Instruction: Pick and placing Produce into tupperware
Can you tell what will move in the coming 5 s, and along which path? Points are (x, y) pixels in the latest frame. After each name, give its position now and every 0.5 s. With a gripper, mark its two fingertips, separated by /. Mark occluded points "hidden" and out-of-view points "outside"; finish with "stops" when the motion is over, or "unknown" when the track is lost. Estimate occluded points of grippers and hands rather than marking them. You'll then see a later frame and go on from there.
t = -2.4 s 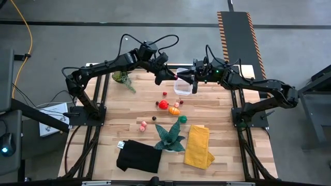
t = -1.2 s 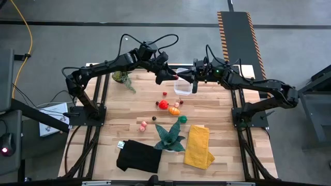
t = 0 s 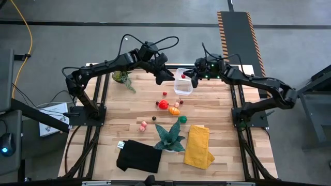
small red berry: (183, 76) (184, 78) (185, 78) (186, 78) hidden hidden hidden hidden (178, 87) (178, 84) (178, 84)
robot's left gripper: (174, 76)/(174, 79) (174, 76)/(175, 79) (173, 77)/(173, 79) (163, 77)/(163, 79) (154, 77)/(154, 80) (152, 78)/(152, 81) stops
robot's right gripper: (184, 73)/(184, 73) (182, 77)/(182, 77) (183, 74)/(183, 74) (184, 74)/(184, 74) (183, 76)/(183, 76) (182, 80)/(182, 80) (183, 82)/(183, 82) (183, 82)/(183, 82) (182, 84)/(183, 83) (181, 82)/(181, 81) (184, 74)/(184, 73)

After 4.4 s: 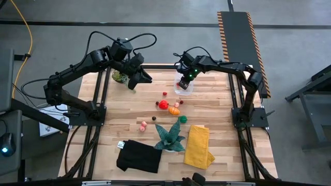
robot's left gripper: (151, 80)/(151, 82) (151, 80)/(151, 82) (151, 79)/(151, 81) (150, 80)/(150, 82) (148, 81)/(148, 84) (148, 82)/(148, 84) (147, 83)/(147, 85) stops
robot's right gripper: (181, 83)/(182, 82) (182, 75)/(183, 74) (193, 82)/(194, 79) (197, 101)/(197, 94) (195, 111)/(193, 104) (188, 116)/(186, 108) (186, 120)/(185, 112) (183, 125)/(182, 116) stops

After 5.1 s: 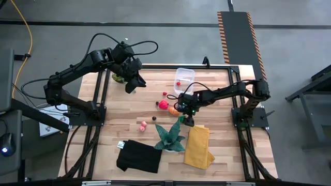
green toy vegetable: (183, 119) (183, 119) (183, 119) (183, 119) (183, 119) (183, 116) (186, 107) (186, 92) (186, 77) (188, 69) (187, 67)
robot's left gripper: (145, 84)/(145, 86) (144, 85)/(145, 87) (144, 84)/(145, 87) (144, 84)/(145, 87) (144, 84)/(145, 87) (144, 84)/(145, 87) (145, 83)/(146, 86) (146, 81)/(146, 83) (147, 78)/(148, 80) (146, 74)/(147, 77) (146, 74)/(147, 76)
robot's right gripper: (183, 123)/(183, 115) (182, 124)/(182, 116) (182, 124)/(182, 116) (182, 123)/(182, 117) (182, 123)/(183, 117) (184, 121)/(185, 115) (185, 112)/(186, 105) (184, 95)/(185, 89) (183, 79)/(186, 74) (185, 72)/(189, 67) (184, 72)/(187, 67)

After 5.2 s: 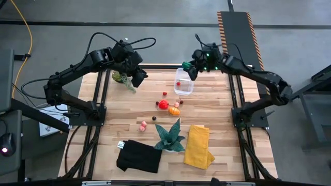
green toy vegetable: (187, 66) (185, 66) (184, 66) hidden hidden hidden hidden hidden hidden (185, 88) (185, 88)
robot's right gripper: (184, 69)/(187, 64) (183, 65)/(187, 61) (181, 70)/(186, 66) (182, 76)/(186, 72) (182, 78)/(186, 74) (182, 81)/(186, 77) (183, 84)/(187, 79) stops

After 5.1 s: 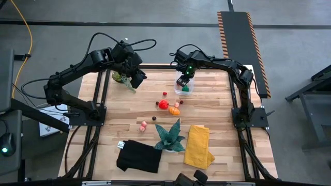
robot's left gripper: (145, 75)/(146, 78) (145, 75)/(146, 78) (145, 75)/(146, 78) (145, 76)/(146, 79) (145, 76)/(146, 79) (146, 76)/(148, 78) (149, 76)/(149, 79) (132, 82)/(132, 85) (123, 84)/(123, 87) (121, 87)/(121, 88) (121, 88)/(121, 89)
robot's right gripper: (184, 82)/(186, 80) (185, 81)/(185, 81) (184, 76)/(184, 76) (181, 69)/(181, 69) (185, 72)/(185, 72) (188, 84)/(188, 84) (188, 88)/(188, 88) (188, 88)/(188, 88) (188, 87)/(188, 87) (188, 86)/(188, 86) (194, 87)/(194, 87)

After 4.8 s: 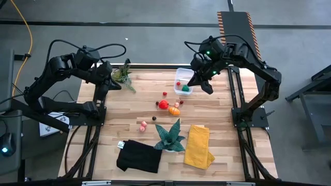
robot's left gripper: (121, 88)/(121, 89) (120, 89)/(120, 89) (120, 93)/(120, 93) (130, 101)/(130, 101) (135, 107)/(135, 107) (136, 115)/(136, 118) (136, 116)/(137, 118) (135, 118)/(137, 119) (139, 113)/(139, 113) (140, 116)/(141, 116) (141, 116)/(142, 117)
robot's right gripper: (189, 86)/(189, 86) (193, 87)/(193, 87) (199, 88)/(199, 88) (202, 98)/(202, 98) stops

